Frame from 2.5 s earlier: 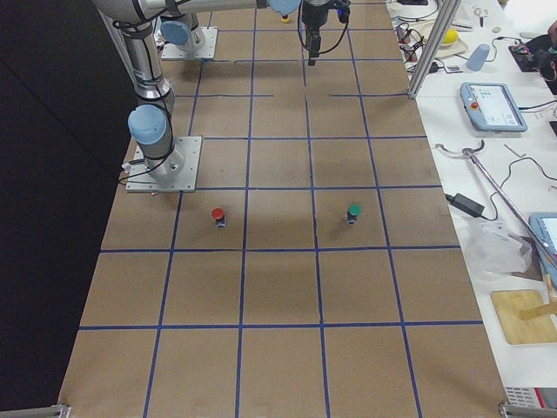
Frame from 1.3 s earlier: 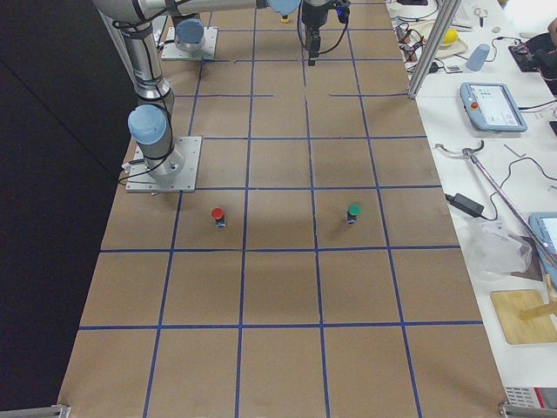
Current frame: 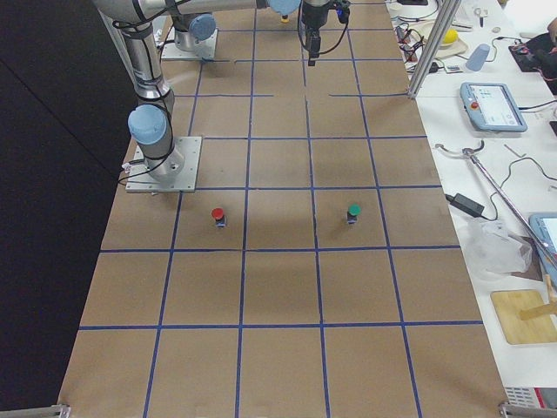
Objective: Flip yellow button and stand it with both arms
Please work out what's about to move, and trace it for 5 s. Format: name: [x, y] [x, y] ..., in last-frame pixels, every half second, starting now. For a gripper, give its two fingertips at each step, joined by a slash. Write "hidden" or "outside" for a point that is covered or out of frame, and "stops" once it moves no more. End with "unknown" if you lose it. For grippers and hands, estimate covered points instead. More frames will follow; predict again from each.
robot's left gripper: [292, 5]/[282, 12] [292, 7]/[282, 13] [291, 7]/[282, 13] [290, 8]/[281, 13] [290, 9]/[283, 13] [291, 6]/[286, 9] [292, 4]/[286, 4] [287, 8]/[282, 5] [289, 12]/[284, 4] [287, 7]/outside [291, 4]/outside

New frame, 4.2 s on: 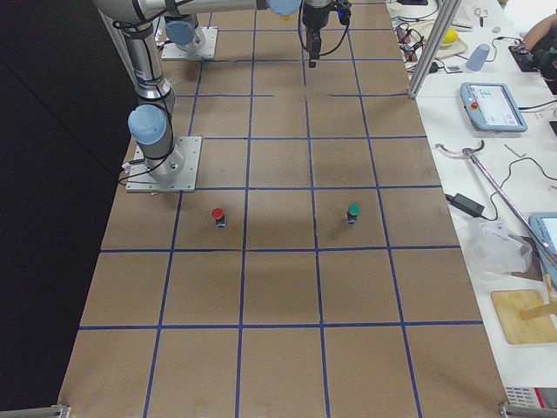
robot's right gripper: [310, 49]/[312, 66] [309, 49]/[312, 66] [309, 50]/[312, 67] [308, 42]/[309, 61] [303, 34]/[294, 60] [300, 22]/[280, 44] [297, 4]/[273, 18] outside/[275, 7] outside/[275, 8] outside/[278, 2] outside/[278, 2]

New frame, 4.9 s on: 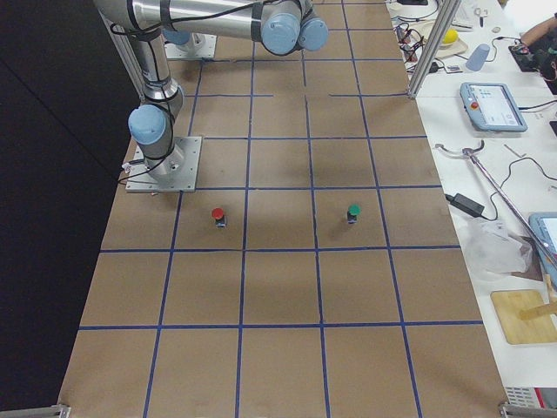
yellow push button: hidden hidden hidden hidden hidden hidden [298, 197] [295, 207] [290, 212] [289, 217] [289, 219]
robot's left gripper: [288, 4]/outside [289, 6]/outside [289, 8]/outside [289, 18]/[286, 1] [291, 20]/[286, 11] [295, 11]/[291, 11] outside outside stops
robot's right gripper: outside/[278, 2] outside/[281, 5] [283, 43]/[275, 51] [284, 82]/[279, 91] [296, 125]/[292, 133] [298, 173]/[293, 181] [298, 195]/[291, 201] [299, 205]/[290, 208] [294, 210]/[285, 212] [295, 216]/[277, 219] [309, 203]/[284, 210]

